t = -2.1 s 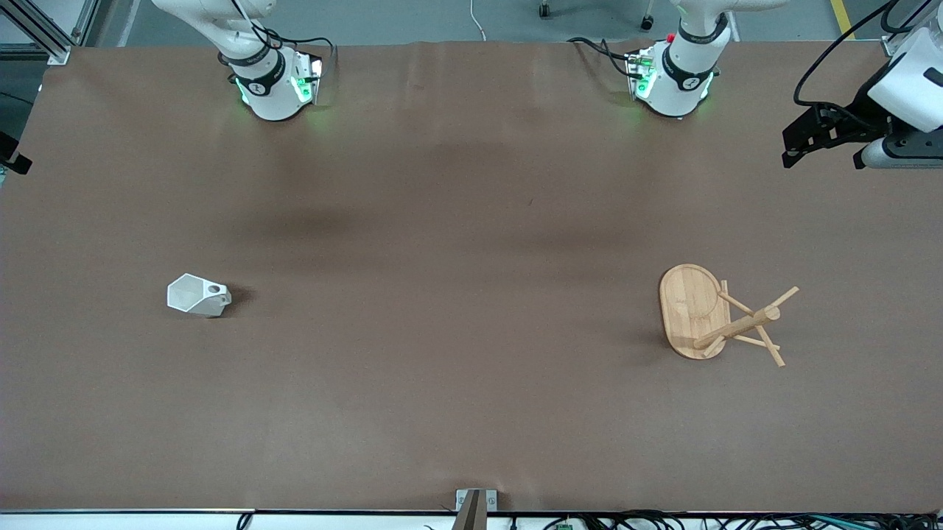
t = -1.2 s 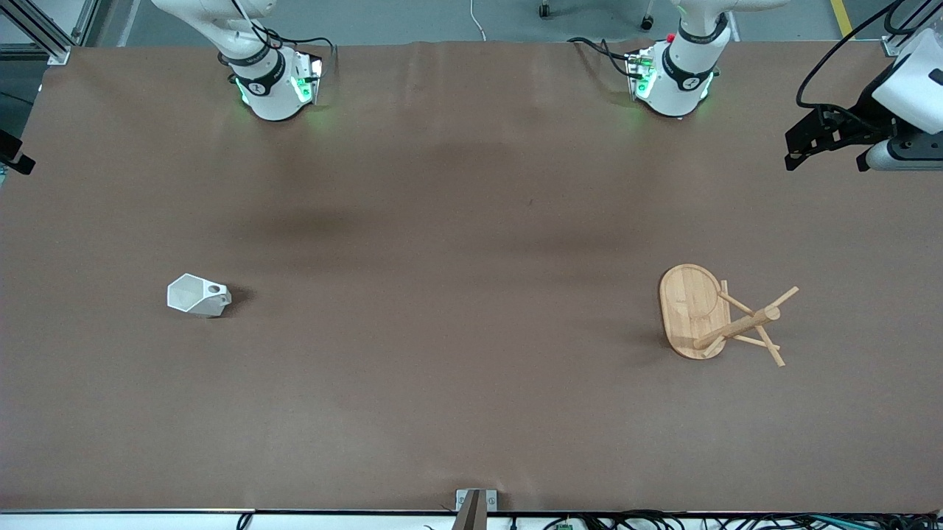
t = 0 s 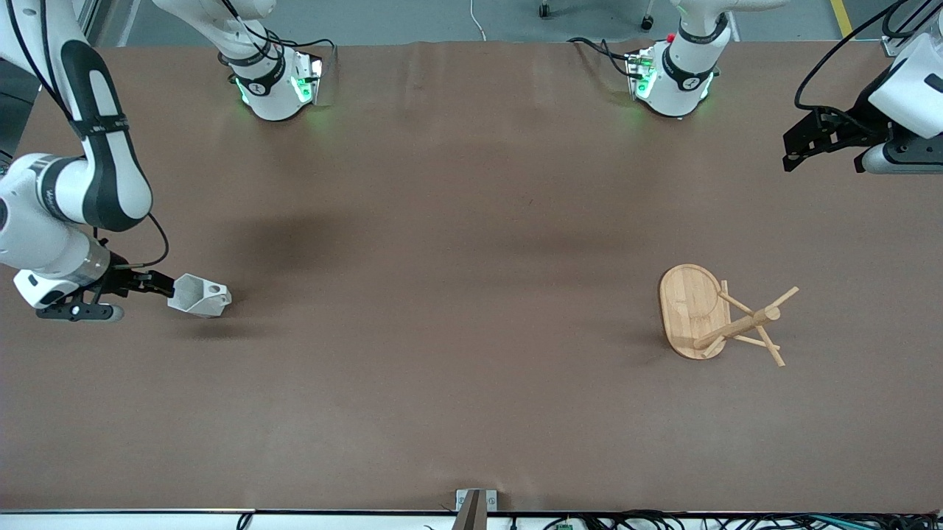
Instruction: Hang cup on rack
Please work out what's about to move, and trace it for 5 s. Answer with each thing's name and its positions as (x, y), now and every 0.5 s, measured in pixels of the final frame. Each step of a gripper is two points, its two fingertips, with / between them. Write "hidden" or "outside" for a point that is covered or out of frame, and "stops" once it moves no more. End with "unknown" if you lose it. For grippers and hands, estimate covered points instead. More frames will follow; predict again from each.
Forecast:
white faceted cup: (197, 296) (197, 296) (214, 288) (231, 281) (248, 273) (342, 244) (402, 213) (432, 173) (438, 167) stops
robot's left gripper: (788, 167)/(854, 167) (786, 165)/(852, 165) (761, 147)/(826, 150) (684, 155)/(743, 168) (610, 176)/(663, 199) (542, 145)/(583, 185) (493, 122)/(518, 171) (460, 119)/(479, 168) (457, 133)/(475, 182) (454, 141)/(469, 189) (452, 149)/(466, 196)
robot's right gripper: (125, 291)/(167, 292) (149, 292)/(187, 291) (176, 294)/(193, 293) (183, 294)/(185, 294) (218, 280)/(220, 279) (330, 250)/(331, 249) (392, 218)/(393, 217) (423, 180)/(423, 178) (429, 175)/(429, 173) stops

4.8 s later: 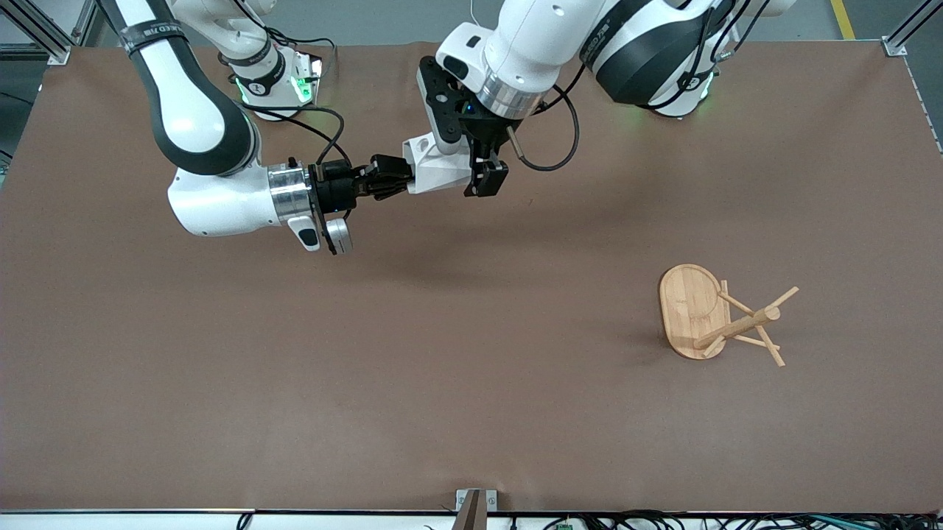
white faceted cup: (439, 163) (436, 169) (436, 172) (439, 178) (471, 208) (537, 232) (640, 251) (654, 266) (668, 282) (679, 294) (687, 299)
robot's left gripper: (453, 145)/(468, 193) (450, 154)/(461, 191) (448, 156)/(460, 192) (449, 159)/(464, 195) (477, 185)/(497, 219) (533, 199)/(569, 223) (626, 217)/(667, 230) (622, 238)/(659, 249) (655, 256)/(689, 266) (668, 267)/(702, 278) (677, 272)/(710, 285)
robot's right gripper: (434, 170)/(434, 169) (431, 175)/(432, 174) (432, 170)/(434, 163) (404, 186)/(411, 164) (265, 220)/(288, 204) (121, 236)/(165, 230) (48, 210)/(103, 217) (2, 159)/(62, 170) outside/(57, 176) stops

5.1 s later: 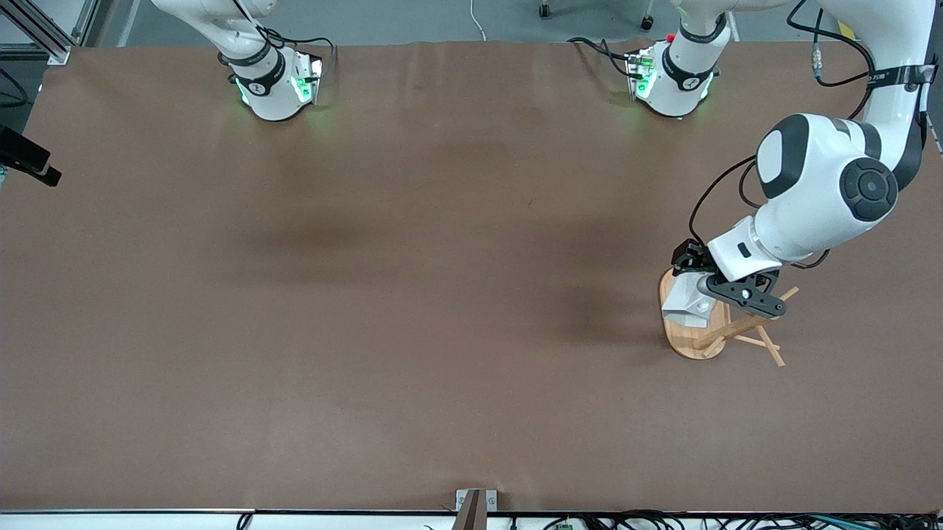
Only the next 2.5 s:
white faceted cup: (688, 300) (699, 309) (710, 319) (721, 328) (722, 324) (722, 320)
robot's left gripper: (677, 273)/(710, 286) (686, 276)/(718, 289) (697, 279)/(729, 292) (697, 281)/(739, 296) (723, 256)/(772, 266) (793, 211)/(860, 217)

